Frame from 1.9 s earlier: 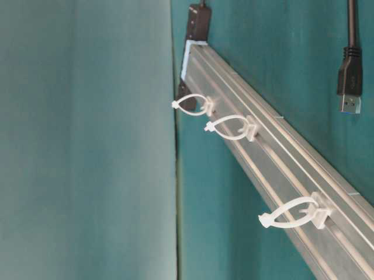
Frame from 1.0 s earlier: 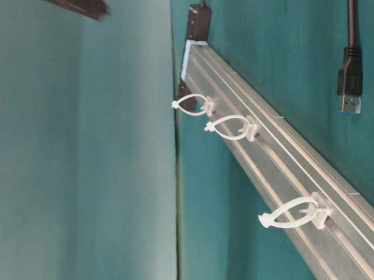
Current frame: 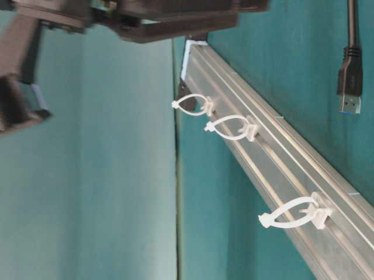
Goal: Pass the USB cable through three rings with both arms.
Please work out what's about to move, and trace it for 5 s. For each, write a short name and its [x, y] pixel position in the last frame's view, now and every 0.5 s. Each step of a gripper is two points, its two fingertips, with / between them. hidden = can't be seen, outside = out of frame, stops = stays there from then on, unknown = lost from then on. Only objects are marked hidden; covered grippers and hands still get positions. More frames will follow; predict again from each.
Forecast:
black USB cable: [351, 64] [351, 64] [351, 64] [352, 64] [354, 64] [341, 60] [257, 45] [134, 32] [97, 39] [104, 47] [127, 51]
left gripper: [268, 7]/[251, 2] [312, 18]/[297, 12] [356, 29]/[342, 22] [373, 31]/[361, 25] [371, 26]/[363, 22] [359, 16]/[352, 14] [276, 3]/[270, 1] [143, 0]/[139, 0] [101, 14]/[99, 11] [105, 39]/[105, 33] [129, 53]/[131, 48]

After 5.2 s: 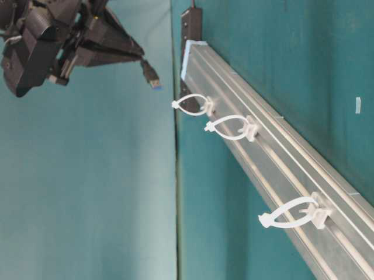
black USB cable: [139, 54] [146, 58] [147, 53] [166, 54] [171, 63] [174, 71] [175, 74] [176, 77] stops
left gripper: [142, 59]/[144, 54] [151, 67]/[153, 62] [155, 65]/[157, 60] [176, 67]/[178, 62] [179, 78]/[181, 73] [182, 89]/[185, 83] [184, 94]/[187, 88] [186, 97]/[189, 92] [187, 100]/[191, 94] stops
right gripper: outside outside outside outside outside outside outside outside [157, 136]/[163, 154] [196, 107]/[200, 119] [205, 97]/[205, 118]

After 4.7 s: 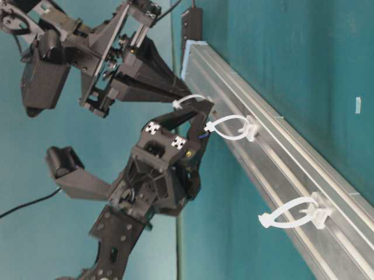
black USB cable: [176, 79] [176, 79] [176, 79] [176, 79] [176, 80] [176, 80] [177, 82] [179, 85] [180, 87] stops
left gripper: [188, 100]/[191, 95] [188, 100]/[191, 95] [188, 100]/[191, 95] [188, 100]/[191, 95] [186, 102]/[191, 96] [183, 105]/[192, 97] [181, 111]/[195, 99] [178, 119]/[200, 101] [175, 126]/[204, 103] [189, 122]/[199, 111] [193, 121]/[198, 113]
right gripper: [210, 102]/[209, 120] [201, 93]/[201, 116] [206, 104]/[207, 118] [207, 95]/[209, 127] [206, 103]/[207, 123] [204, 110]/[205, 119] [202, 117]/[205, 123] [201, 122]/[205, 128] [200, 128]/[205, 134] stops

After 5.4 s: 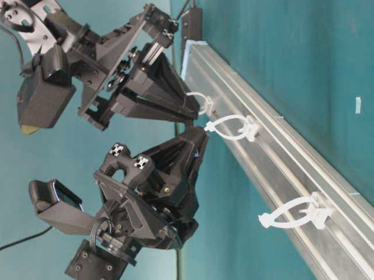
black USB cable: [181, 87] [182, 82] [186, 79] [188, 81] [191, 86] [194, 92] [198, 97] stops
left gripper: [193, 121]/[199, 113] [196, 114]/[201, 109] [208, 104]/[213, 97] [214, 104]/[220, 97] [221, 113]/[227, 106] [224, 123]/[230, 116] [224, 132]/[231, 126] [223, 134]/[230, 128] [223, 134]/[230, 128] [223, 133]/[230, 127] [224, 132]/[231, 125]
right gripper: [201, 128]/[206, 134] [144, 130]/[166, 158] [117, 215]/[145, 234] [105, 240]/[137, 256] [104, 242]/[136, 257] [117, 221]/[147, 237] [149, 188]/[174, 207] [202, 154]/[220, 180] [225, 137]/[241, 168] [228, 135]/[239, 155] [232, 142]/[237, 150]

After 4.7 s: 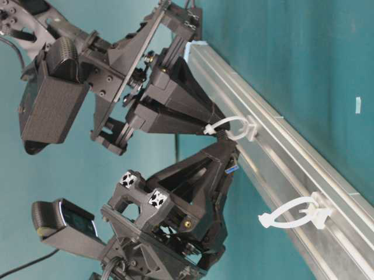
black USB cable: [198, 97] [199, 97] [205, 102] [206, 110] [207, 118] [208, 118] [209, 119] [210, 119] [213, 119] [219, 124] [224, 131]
left gripper: [223, 133]/[230, 127] [224, 131]/[232, 123] [215, 133]/[244, 99] [215, 144]/[246, 113] [216, 155]/[248, 127] [219, 173]/[249, 147] [248, 160]/[254, 153] [245, 162]/[251, 156] [247, 160]/[253, 154] [258, 168]/[265, 161] [267, 179]/[274, 171]
right gripper: [231, 141]/[237, 150] [232, 142]/[237, 151] [240, 148]/[245, 155] [241, 165]/[247, 173] [242, 181]/[249, 190] [242, 181]/[249, 190] [246, 179]/[254, 189] [246, 185]/[259, 202] [164, 240]/[204, 257] outside outside

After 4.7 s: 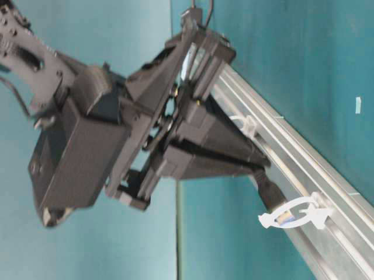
black USB cable: [221, 125] [226, 135] [231, 145] [237, 154] [237, 155] [237, 155] [237, 156] [238, 156] [240, 156] [237, 156] [234, 144]
left gripper: [263, 171]/[270, 164] [270, 184]/[277, 176] [276, 198]/[284, 188] [283, 211]/[290, 200] [282, 211]/[289, 201] [281, 211]/[289, 200] [282, 210]/[289, 200] [279, 212]/[290, 197] [250, 220]/[288, 179] [202, 208]/[243, 177] [130, 242]/[158, 232]
right gripper: outside outside outside outside outside [296, 232]/[310, 255] [300, 232]/[310, 250] [304, 234]/[312, 248] [314, 250]/[322, 260] [327, 279]/[334, 279] outside

